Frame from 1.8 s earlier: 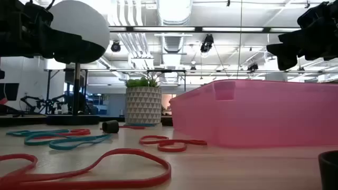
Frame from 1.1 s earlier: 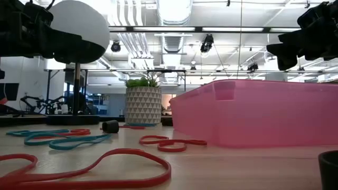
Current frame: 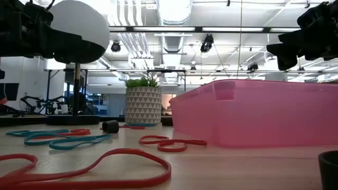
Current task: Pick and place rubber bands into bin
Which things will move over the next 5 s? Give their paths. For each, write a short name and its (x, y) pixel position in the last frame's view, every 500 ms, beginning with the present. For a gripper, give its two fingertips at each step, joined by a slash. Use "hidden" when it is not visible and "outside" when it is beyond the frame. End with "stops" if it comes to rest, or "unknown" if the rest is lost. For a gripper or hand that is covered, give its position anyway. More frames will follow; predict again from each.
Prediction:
robot's right gripper: (276, 40)/(266, 48) (268, 17)/(262, 34) (255, 15)/(253, 29) (271, 70)/(283, 72) (269, 104)/(279, 104) (270, 120)/(278, 118) (260, 121)/(268, 119) (262, 125)/(268, 124) (265, 127)/(266, 127) (264, 117)/(264, 117) (249, 66)/(249, 66)

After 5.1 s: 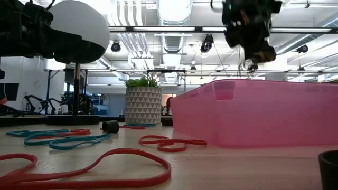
robot's left gripper: (91, 53)/(83, 49) (91, 53)/(83, 49) (90, 33)/(81, 20) outside (79, 23)/(60, 3) (6, 35)/outside outside outside outside outside outside
robot's right gripper: (247, 58)/(247, 58) (232, 78)/(233, 79) (206, 57)/(212, 68) (194, 45)/(202, 56) (205, 51)/(213, 60) (208, 57)/(215, 63) (209, 58)/(213, 64) (209, 61)/(212, 65) (209, 63)/(212, 66) (208, 65)/(212, 68) (211, 69)/(214, 71)

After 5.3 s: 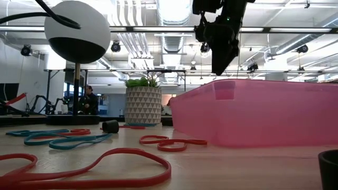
red rubber band: hidden hidden (5, 66) (88, 69) hidden hidden hidden hidden hidden hidden hidden
robot's left gripper: outside outside outside (99, 33)/(99, 33) (157, 13)/(157, 13) (223, 23)/(223, 23) (206, 62)/(209, 51) (126, 45)/(121, 35) (25, 92)/(14, 91) (24, 128)/(15, 131) (34, 134)/(22, 134)
robot's right gripper: (215, 74)/(218, 76) (213, 73)/(217, 76) (210, 72)/(214, 75) (195, 34)/(201, 42) (209, 9)/(216, 21) (223, 11)/(228, 20) (237, 20)/(242, 27) (231, 39)/(234, 43) (225, 47)/(226, 49) (224, 51)/(224, 53) (227, 57)/(228, 59)

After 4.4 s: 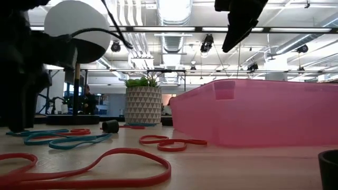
teal rubber band: (37, 132) (38, 132) (38, 132) (36, 126) (52, 84) (165, 29) hidden hidden hidden hidden hidden
robot's left gripper: (26, 129)/(17, 131) (35, 127)/(24, 126) (26, 149)/(23, 150) (12, 129)/(12, 129) (79, 32)/(79, 32) (182, 4)/(182, 4) (213, 62)/(213, 61) (169, 46)/(169, 32) (98, 85)/(87, 80) (19, 77)/outside outside
robot's right gripper: (224, 51)/(224, 53) (225, 55)/(226, 57) (230, 63)/(231, 65) (227, 60)/(228, 62) (221, 57)/(223, 59) (225, 36)/(228, 42) (244, 32)/(248, 38) (245, 43)/(247, 48) (240, 50)/(240, 54) (238, 62)/(237, 64) (227, 59)/(227, 61)

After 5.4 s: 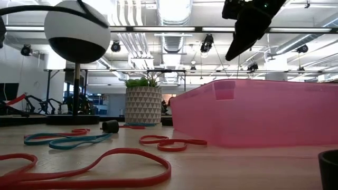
teal rubber band: hidden hidden hidden hidden hidden hidden (157, 49) (198, 37) hidden hidden hidden
robot's left gripper: outside outside outside outside outside outside (137, 24)/(137, 24) (205, 26)/(205, 26) (205, 53)/(208, 43) (129, 33)/(128, 26) (62, 53)/(60, 46)
robot's right gripper: (227, 59)/(227, 61) (226, 59)/(226, 61) (224, 60)/(225, 62) (228, 65)/(228, 67) (222, 62)/(222, 62) (220, 60)/(221, 62) (223, 40)/(225, 44) (248, 44)/(251, 48) (249, 54)/(251, 57) (249, 56)/(248, 58) (336, 77)/(317, 81)

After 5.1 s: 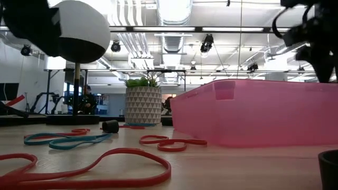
robot's left gripper: (55, 55)/(52, 48) (17, 65)/(10, 56) (17, 63)/(10, 55) (21, 57)/(15, 48) (27, 56)/(22, 47) (28, 55)/(23, 47) (28, 55)/(24, 46) (32, 52)/(27, 43) (30, 63)/(28, 55) (70, 75)/(68, 73) (79, 100)/(71, 101)
robot's right gripper: outside/(328, 87) (318, 106)/(328, 105) outside outside outside (323, 125)/(323, 125) (237, 60)/(237, 60) (218, 68)/(220, 73) (237, 75)/(243, 78) (240, 76)/(243, 79) (242, 76)/(242, 78)

